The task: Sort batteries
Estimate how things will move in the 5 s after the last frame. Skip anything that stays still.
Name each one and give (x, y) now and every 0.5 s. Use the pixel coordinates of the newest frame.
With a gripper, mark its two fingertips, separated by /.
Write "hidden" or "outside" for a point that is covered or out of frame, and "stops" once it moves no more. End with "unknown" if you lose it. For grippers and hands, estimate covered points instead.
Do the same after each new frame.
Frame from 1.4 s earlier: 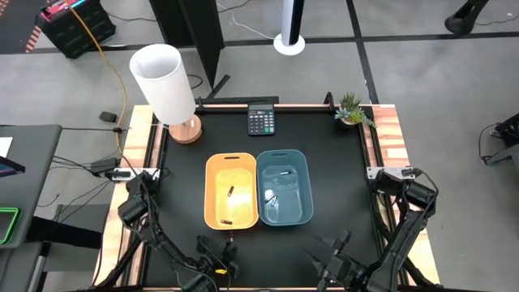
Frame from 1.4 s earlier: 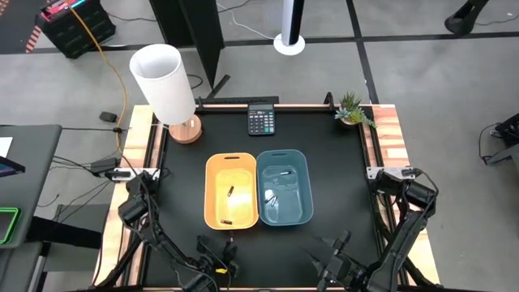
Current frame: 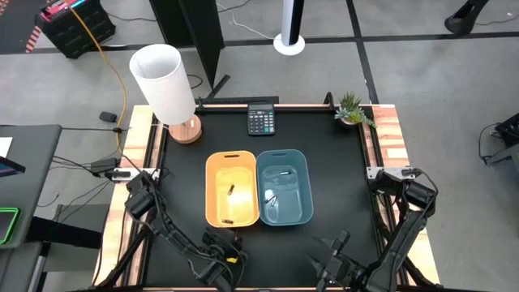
small dark battery: hidden hidden hidden (230, 257) (232, 233) (236, 192) (234, 194) (239, 213) (244, 221) stops
left gripper: (227, 230)/(238, 234) (228, 230)/(235, 233) (228, 235)/(233, 238) (228, 250)/(232, 252) (230, 232)/(234, 235) (234, 191)/(238, 194) (231, 191)/(235, 195) (224, 190)/(230, 200) (224, 195)/(225, 197) (229, 192)/(230, 194) (202, 175)/(202, 176)
right gripper: (305, 253)/(314, 237) (305, 253)/(314, 237) (305, 253)/(313, 237) (305, 253)/(313, 237) (304, 255)/(312, 238) (303, 258)/(310, 241) (303, 258)/(308, 241) (298, 248)/(304, 233) (283, 214)/(285, 212) (263, 202)/(264, 200) (307, 179)/(307, 177)

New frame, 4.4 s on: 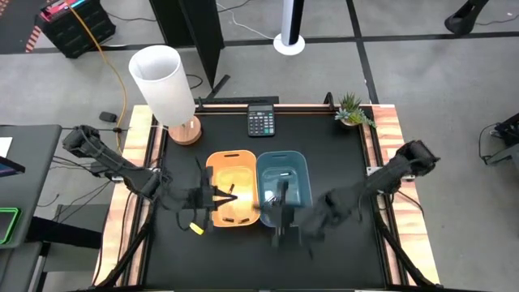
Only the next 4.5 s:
left gripper: (237, 196)/(238, 198) (203, 176)/(203, 177) (202, 171)/(202, 173) stops
right gripper: (253, 208)/(254, 205) (302, 180)/(302, 179) (319, 173)/(319, 171) (322, 170)/(322, 168) stops

